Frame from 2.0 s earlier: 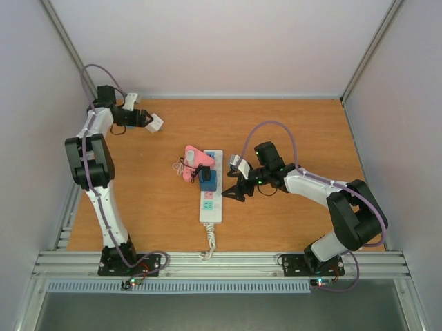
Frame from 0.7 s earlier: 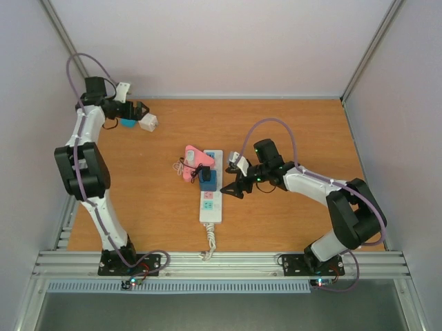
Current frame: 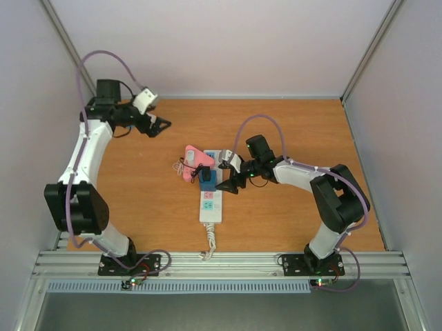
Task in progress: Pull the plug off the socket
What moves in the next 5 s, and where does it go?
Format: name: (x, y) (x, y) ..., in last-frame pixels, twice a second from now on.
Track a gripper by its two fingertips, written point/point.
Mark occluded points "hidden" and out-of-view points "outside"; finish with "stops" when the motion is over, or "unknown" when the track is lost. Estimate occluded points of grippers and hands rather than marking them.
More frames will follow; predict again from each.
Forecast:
blue cube adapter: (208, 180) (208, 180) (207, 180) (203, 179) (201, 178) (201, 177) stops
black plug with cable: (206, 173) (206, 173) (205, 173) (202, 172) (200, 171) (200, 170) (200, 169) (200, 169) (199, 168) (199, 167) (201, 160)
robot's left gripper: (154, 107)/(170, 124) (177, 142)/(192, 156) (180, 149)/(197, 158) (190, 158)/(205, 166) (195, 163)/(206, 169) (197, 165)/(204, 168) (198, 164)/(204, 167) (197, 164)/(203, 167) (197, 164)/(203, 166) (195, 164)/(201, 166) (198, 155)/(204, 157)
robot's right gripper: (216, 188)/(219, 168) (209, 190)/(211, 169) (207, 187)/(210, 172) (201, 185)/(206, 171) (200, 183)/(206, 169) stops

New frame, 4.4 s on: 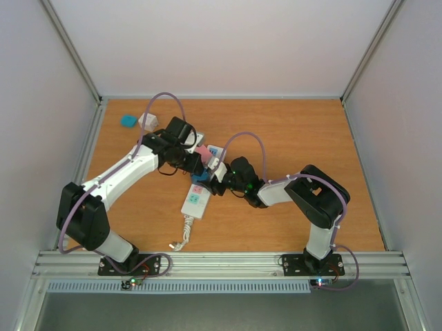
black plug with cable: (199, 168) (201, 161) (191, 153) (177, 145) (155, 136) (138, 110) (149, 100) (166, 105) (165, 113) (149, 130) (142, 139)
robot's left gripper: (196, 164)/(202, 166) (198, 156)/(204, 158) (186, 150)/(192, 151) (170, 140)/(176, 141) (147, 134)/(153, 134) (127, 105)/(134, 104) (138, 99)/(144, 98) (164, 100)/(169, 100) (162, 114)/(167, 115) (144, 129)/(149, 130) (137, 135)/(142, 134)

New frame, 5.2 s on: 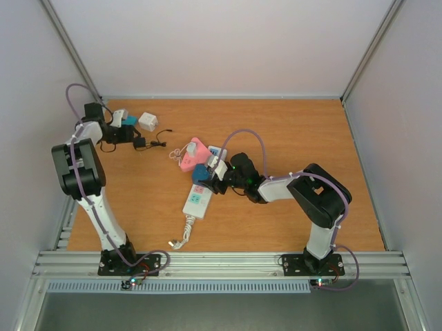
white power strip: (205, 182) (206, 183) (207, 184) (207, 184) (207, 184) (207, 184) (210, 184) (214, 183) stops
blue cube adapter: (202, 174) (202, 175) (204, 176) (204, 177) (204, 177) (205, 177) (208, 177) (212, 177) stops
robot's left gripper: (130, 137)/(140, 135) (124, 124)/(140, 126) (151, 130)/(164, 145) (168, 135)/(176, 157) (194, 151)/(191, 175) (206, 163)/(201, 184) (209, 168)/(205, 182) (214, 167)/(212, 182) (216, 167)/(214, 182) stops
robot's right gripper: (201, 181)/(207, 168) (202, 183)/(208, 169) (203, 184)/(208, 169) (207, 190)/(214, 169) (222, 170)/(232, 157) (224, 163)/(231, 159) (223, 167)/(227, 166) (221, 163)/(223, 163) (218, 169)/(220, 169) stops

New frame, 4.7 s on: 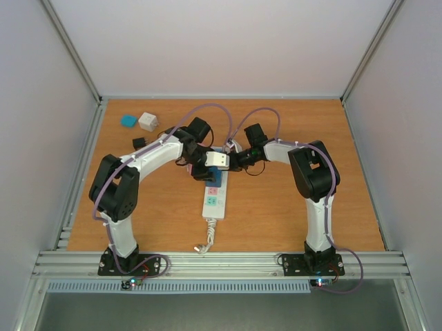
blue cube adapter: (214, 177) (214, 177) (214, 177) (212, 172) (198, 155) (165, 138) (136, 137) (120, 142) (118, 144) stops
robot's left gripper: (216, 166)/(215, 181) (216, 166)/(215, 181) (216, 167)/(215, 182) (219, 162)/(217, 178) (195, 146)/(199, 159) (158, 130)/(167, 136) (114, 133)/(124, 131) (110, 142)/(119, 137) (110, 145)/(117, 140) (107, 148)/(117, 142) (105, 149)/(115, 142)

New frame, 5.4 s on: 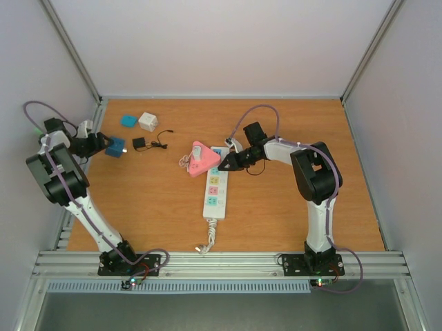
blue cube adapter: (115, 147) (111, 149) (118, 152) stops
robot's left gripper: (102, 149)/(113, 143) (101, 149)/(109, 145) (109, 151)/(117, 148) (101, 136)/(118, 135) (149, 129)/(165, 138) (184, 145)/(199, 155) (189, 148)/(204, 155) (191, 152)/(202, 156) (199, 152)/(206, 154) stops
robot's right gripper: (220, 169)/(222, 169) (221, 171)/(223, 170) (224, 177)/(227, 176) (223, 173)/(230, 171) (219, 157)/(228, 158) (214, 150)/(222, 152) (214, 149)/(223, 151) (215, 149)/(224, 150) (214, 150)/(222, 150) (209, 149)/(212, 150) (209, 154)/(211, 155)

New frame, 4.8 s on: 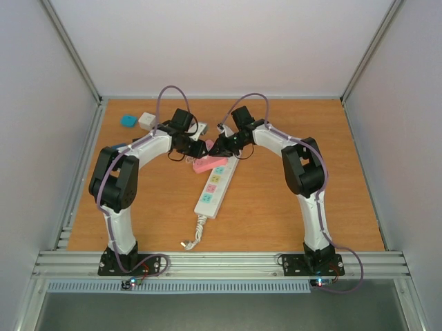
small white charger with cable: (202, 150) (202, 150) (202, 150) (202, 150) (202, 148) (195, 132) (183, 118) (182, 107) (191, 119) (194, 126) (189, 127)
robot's left gripper: (201, 152)/(207, 153) (201, 151)/(207, 152) (200, 151)/(206, 152) (200, 151)/(206, 152) (200, 150)/(206, 151) (195, 130)/(201, 132) (179, 119)/(185, 120) (180, 107)/(185, 110) (189, 119)/(193, 120) (191, 128)/(195, 128) (179, 129)/(192, 131)
robot's right gripper: (209, 155)/(211, 155) (210, 154)/(211, 154) (210, 153)/(211, 154) (211, 150)/(212, 150) (211, 149)/(212, 149) (212, 149)/(213, 149) (211, 150)/(213, 150) (209, 142)/(213, 142) (231, 147)/(237, 147) (239, 164)/(247, 165) (244, 164)/(254, 168)

